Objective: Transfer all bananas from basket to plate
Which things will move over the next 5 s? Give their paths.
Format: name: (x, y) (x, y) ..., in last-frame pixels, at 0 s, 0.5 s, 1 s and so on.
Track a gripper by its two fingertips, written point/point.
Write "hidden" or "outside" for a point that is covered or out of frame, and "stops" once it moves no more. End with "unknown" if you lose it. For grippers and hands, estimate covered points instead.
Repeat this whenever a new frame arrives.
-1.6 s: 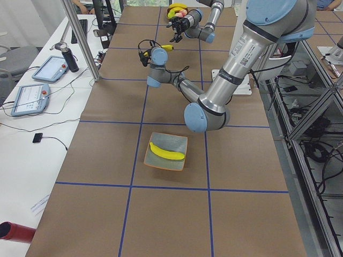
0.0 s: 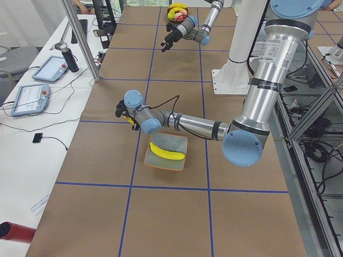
yellow banana: (130, 119) (140, 125) (149, 131) (158, 136) (164, 140) (170, 143) (170, 143) (170, 142) (171, 143) (171, 145) (170, 147)
robot's left gripper: (139, 127)/(141, 121) (130, 133)/(133, 128) (135, 137)/(138, 132) (154, 140)/(157, 135) (164, 144)/(166, 138) (167, 148)/(168, 143) (168, 148)/(170, 143) (167, 147)/(169, 142) (167, 147)/(169, 142) (165, 148)/(169, 139) (164, 139)/(169, 127)

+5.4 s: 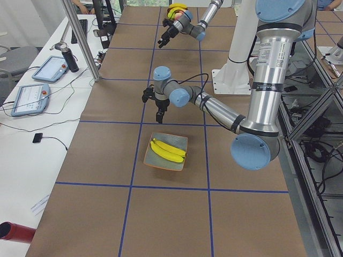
robot's right gripper: (158, 44)/(159, 48) (151, 30)/(152, 33) (151, 11)/(152, 12) (162, 5)/(162, 2) (170, 4)/outside (174, 4)/outside (174, 4)/outside (172, 6)/(173, 0) (171, 7)/(172, 1) (172, 9)/(172, 3) (173, 10)/(173, 5)

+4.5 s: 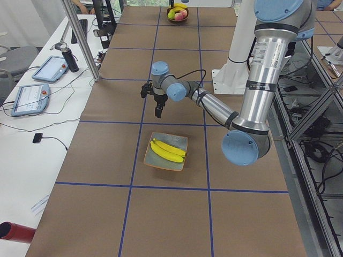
yellow banana: (177, 6) (177, 5) (177, 3) (177, 2) (173, 0) (168, 2) (163, 4) (158, 15) (153, 28) (154, 34) (157, 39)
robot's left gripper: (159, 118)/(163, 107) (159, 117)/(163, 106) (160, 117)/(163, 106) (160, 116)/(163, 105) (159, 116)/(163, 104) (157, 112)/(160, 101) (151, 103)/(154, 92) (147, 89)/(150, 78) (149, 79)/(151, 68) (156, 63)/(158, 51) (162, 53)/(165, 39)
robot's right gripper: (172, 9)/(172, 4) (173, 10)/(173, 5) (173, 9)/(173, 6) (173, 7)/(172, 4) (170, 1)/outside (162, 1)/(162, 0) (157, 4)/(158, 4) (149, 13)/(150, 13) (144, 27)/(146, 27) (145, 37)/(147, 37) (148, 40)/(151, 41)

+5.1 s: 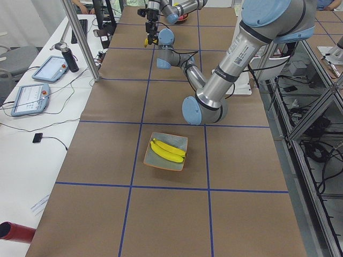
yellow banana: (157, 40) (161, 41) (164, 42) (167, 44) (169, 45) (166, 48) (161, 53) (144, 74) (137, 93) (136, 112) (134, 130)
robot's left gripper: (163, 51)/(167, 38) (166, 49)/(170, 36) (170, 49)/(173, 36) (169, 48)/(173, 36) (170, 47)/(173, 37) (171, 46)/(172, 40) (164, 55)/(165, 50) (151, 76)/(153, 70) (148, 101)/(151, 96) (139, 117)/(143, 112) (134, 138)/(138, 134)
robot's right gripper: (149, 40)/(152, 41) (154, 41)/(156, 42) (156, 41)/(158, 43) (159, 42)/(160, 43) (160, 42)/(162, 43) (160, 39)/(162, 42) (158, 32)/(162, 35) (155, 30)/(159, 33) (153, 32)/(156, 34) (152, 33)/(155, 35) (151, 36)/(155, 37)

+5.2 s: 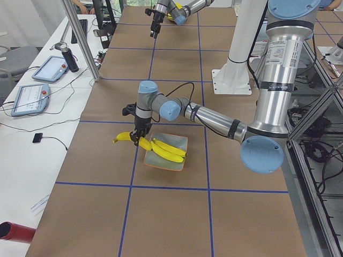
yellow banana: (133, 139) (144, 148) (154, 156) (157, 158) (161, 159) stops
robot's left gripper: (137, 146)/(142, 143) (145, 158)/(150, 156) (157, 163)/(162, 160) (162, 164)/(167, 161) (162, 163)/(168, 160) (159, 160)/(170, 154) (156, 138)/(167, 132) (156, 116)/(165, 108) (155, 110)/(163, 102) stops
robot's right gripper: (152, 38)/(155, 39) (153, 40)/(156, 42) (153, 41)/(156, 42) (153, 41)/(156, 42) (154, 39)/(157, 41) (154, 38)/(157, 40) (154, 34)/(157, 36) (157, 25)/(160, 26) (161, 11)/(162, 9) (168, 7)/(168, 4) (172, 4)/(171, 1)

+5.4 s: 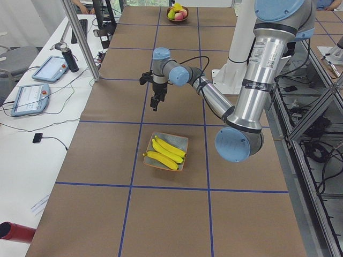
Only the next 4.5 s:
yellow banana: (176, 10) (176, 10) (176, 10) (176, 10) (176, 8) (173, 5) (170, 1) hidden hidden (153, 11)
robot's left gripper: (155, 111)/(162, 102) (155, 111)/(162, 102) (155, 111)/(162, 102) (155, 111)/(162, 102) (155, 111)/(162, 102) (155, 111)/(162, 102) (155, 109)/(162, 100) (150, 99)/(156, 90) (147, 90)/(152, 80) (148, 90)/(152, 80)
robot's right gripper: (174, 4)/(173, 3) (175, 7)/(173, 6) (177, 10)/(175, 10) (177, 11)/(175, 11) (177, 13)/(175, 12) (174, 11)/(173, 11) (168, 3)/(167, 3) outside (151, 4)/(152, 4) (147, 11)/(149, 11)

